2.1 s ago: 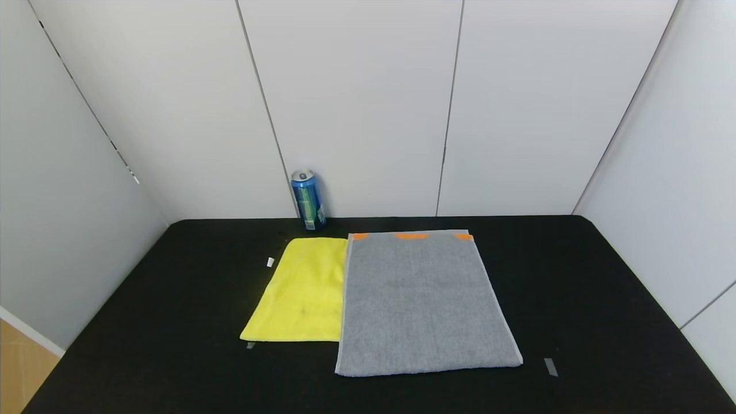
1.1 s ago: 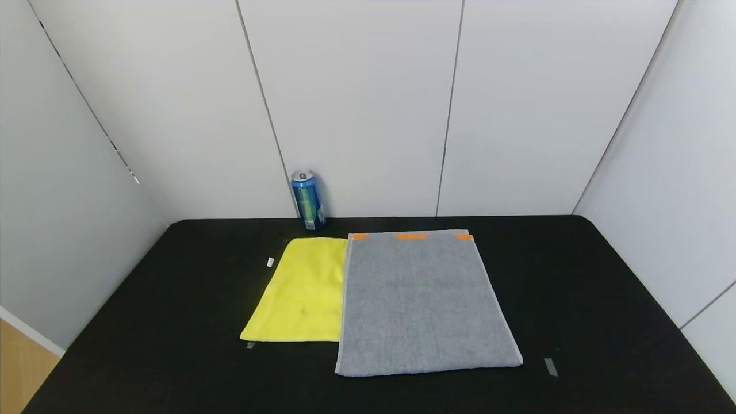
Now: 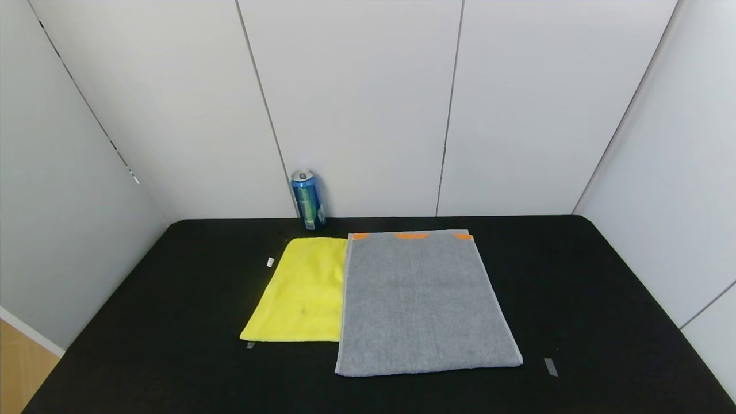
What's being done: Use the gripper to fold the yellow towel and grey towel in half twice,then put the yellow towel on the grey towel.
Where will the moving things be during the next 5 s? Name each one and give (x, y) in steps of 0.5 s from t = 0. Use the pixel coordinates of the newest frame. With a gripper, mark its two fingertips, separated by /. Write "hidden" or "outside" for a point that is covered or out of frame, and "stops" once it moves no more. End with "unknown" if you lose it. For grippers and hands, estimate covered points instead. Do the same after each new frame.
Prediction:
robot's left gripper: outside outside outside outside/(58, 279) (136, 233)/(201, 246) (253, 278)/(309, 289) (298, 318)/(350, 324) (307, 339)/(357, 344) (315, 354)/(362, 360) (323, 360)/(368, 366) (334, 355)/(377, 361)
robot's right gripper: outside outside outside outside (658, 254)/(723, 262) (580, 281)/(634, 294) (540, 307)/(590, 317) (520, 315)/(569, 324) (510, 318)/(557, 329) (506, 312)/(551, 324) (503, 316)/(548, 329)

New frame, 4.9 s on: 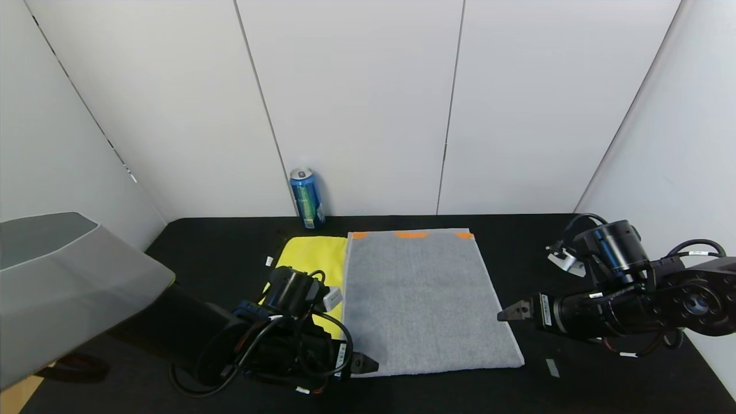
robot's left gripper: (332, 357)/(376, 363) (335, 354)/(379, 359) (341, 352)/(383, 358) (348, 357)/(382, 362) (363, 362)/(366, 362) (363, 358)/(366, 359) (363, 354)/(366, 354) (363, 351)/(366, 352) stops
robot's right gripper: (504, 315)/(548, 328) (503, 318)/(548, 330) (502, 318)/(547, 331) (503, 318)/(546, 331) (503, 318)/(546, 331) (501, 320)/(545, 332) (492, 326)/(535, 338) (486, 337)/(531, 346) (480, 343)/(526, 349) (476, 343)/(522, 349) (473, 343)/(519, 348)

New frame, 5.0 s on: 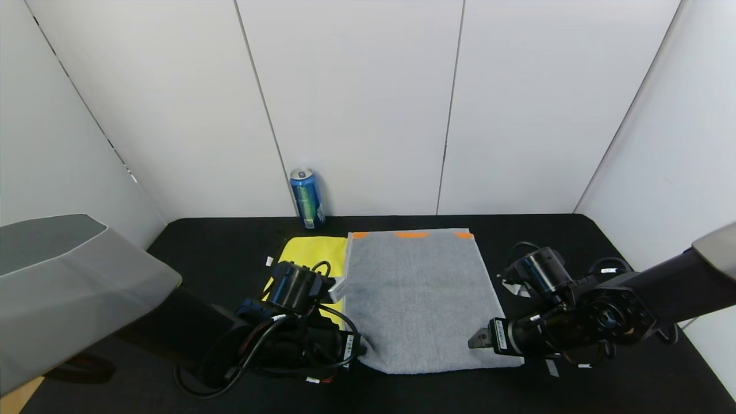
grey towel with orange marks: (421, 306) (421, 306) (421, 306) (420, 305) (420, 305) (420, 304) (421, 300) (423, 300) (426, 310) (428, 320) (428, 321)
robot's left gripper: (362, 347)/(364, 348) (361, 348)/(364, 348) (361, 348)/(364, 349) (361, 349)/(364, 350) (361, 349)/(364, 350) (360, 347)/(362, 347) (349, 340)/(352, 340) (336, 337)/(340, 337) (324, 342)/(327, 342) (313, 349)/(317, 350) (315, 346)/(319, 347)
robot's right gripper: (473, 343)/(519, 348) (471, 343)/(517, 348) (470, 343)/(516, 348) (476, 342)/(511, 347) (492, 344)/(495, 345) (493, 345)/(496, 345) (503, 338)/(507, 339) (518, 340)/(521, 341) (537, 346)/(540, 346) (556, 354)/(560, 354) (556, 351)/(560, 351)

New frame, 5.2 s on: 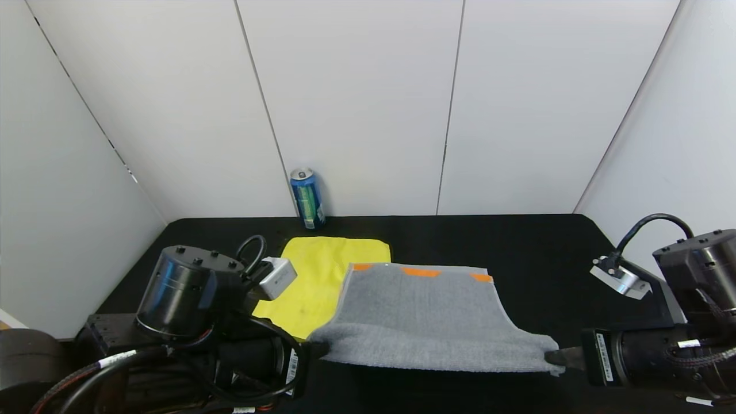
robot's left gripper: (319, 341)/(323, 342) (328, 330)/(331, 331) (339, 320)/(342, 320) (347, 306)/(350, 307) (344, 303)/(347, 304) (347, 292)/(350, 292) (340, 284)/(359, 288) (324, 264)/(357, 269) (308, 252)/(349, 255) (295, 254)/(339, 254) (294, 256)/(340, 256)
robot's right gripper: (554, 350)/(557, 350) (538, 340)/(541, 341) (518, 323)/(522, 324) (512, 308)/(515, 309) (506, 304)/(509, 305) (504, 302)/(507, 303) (493, 292)/(519, 299) (494, 275)/(530, 287) (496, 282)/(536, 295) (488, 301)/(530, 313) (478, 311)/(520, 322)

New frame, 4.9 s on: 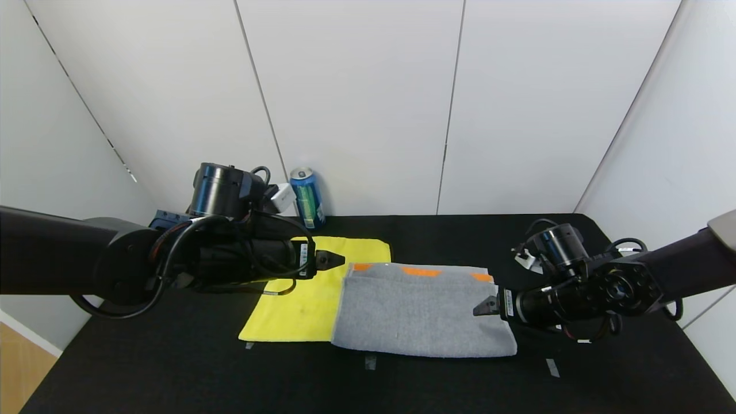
grey towel with orange marks: (423, 312) (423, 312) (423, 312) (423, 312) (424, 311) (436, 310) (463, 309) (488, 308) (491, 307) (477, 308) (465, 310)
robot's right gripper: (479, 311)/(521, 322) (473, 316)/(515, 326) (470, 318)/(512, 327) (484, 323)/(500, 326) (492, 325)/(495, 326) (512, 307)/(515, 308) (545, 296)/(548, 297) (577, 291)/(580, 292) (568, 287)/(571, 288) (519, 281)/(522, 282) (479, 295)/(482, 295)

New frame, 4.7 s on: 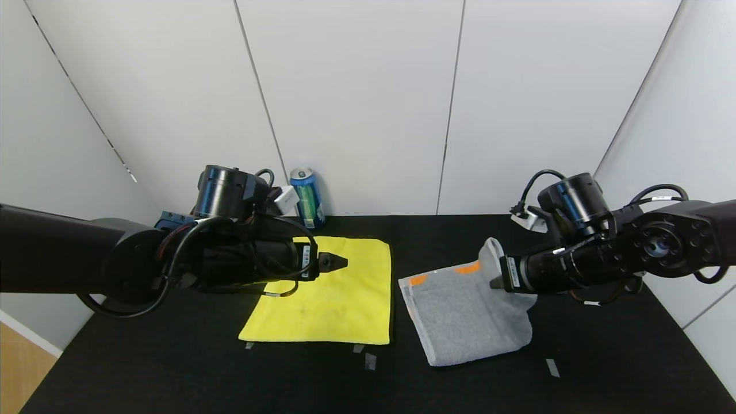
robot's right gripper: (496, 282)/(499, 283) (461, 308)/(465, 308) (440, 318)/(443, 318) (432, 323)/(446, 322) (417, 324)/(451, 318) (424, 291)/(466, 288) (470, 272)/(513, 275) (471, 277)/(513, 281) (462, 283)/(503, 286) (453, 279)/(494, 282) (440, 276)/(481, 278)

